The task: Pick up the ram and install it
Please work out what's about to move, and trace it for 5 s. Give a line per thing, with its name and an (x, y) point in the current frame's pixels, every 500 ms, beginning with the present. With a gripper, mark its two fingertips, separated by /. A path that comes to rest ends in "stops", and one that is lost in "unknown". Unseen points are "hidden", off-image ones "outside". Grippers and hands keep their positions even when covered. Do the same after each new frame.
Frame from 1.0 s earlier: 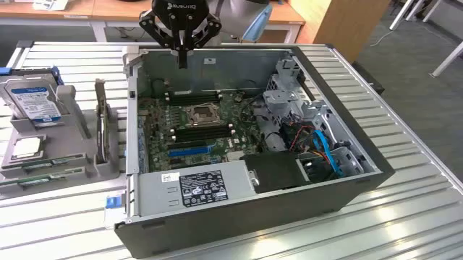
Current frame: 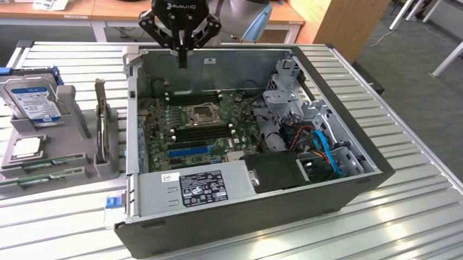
black two-finger gripper: (181, 68)/(185, 68) (175, 68)/(180, 68) (170, 68)/(174, 68) (164, 68)/(168, 68) (158, 69)/(163, 69) (149, 69)/(153, 69) (140, 70)/(144, 69) (129, 70)/(134, 70) (118, 71)/(123, 70) (106, 71)/(112, 71) (95, 71)/(101, 71)

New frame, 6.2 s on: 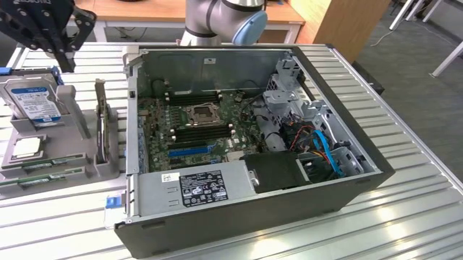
black two-finger gripper: (65, 72)/(71, 72) (52, 73)/(58, 73) (40, 74)/(46, 73) (27, 74)/(33, 74) (15, 75)/(21, 74) (10, 76)/(16, 75) (7, 76)/(13, 76) (4, 77)/(10, 76) (1, 78)/(7, 77) (0, 81)/(6, 80) (0, 84)/(4, 83)

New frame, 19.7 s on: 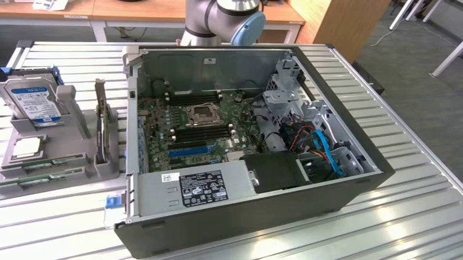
black two-finger gripper: (0, 97)/(3, 81) (0, 101)/(5, 84) (0, 104)/(7, 88) (2, 108)/(9, 92) (3, 112)/(11, 95) (5, 114)/(13, 98) (7, 117)/(15, 100) (9, 119)/(17, 103) (11, 122)/(19, 105) (13, 125)/(20, 109) (15, 127)/(22, 111)

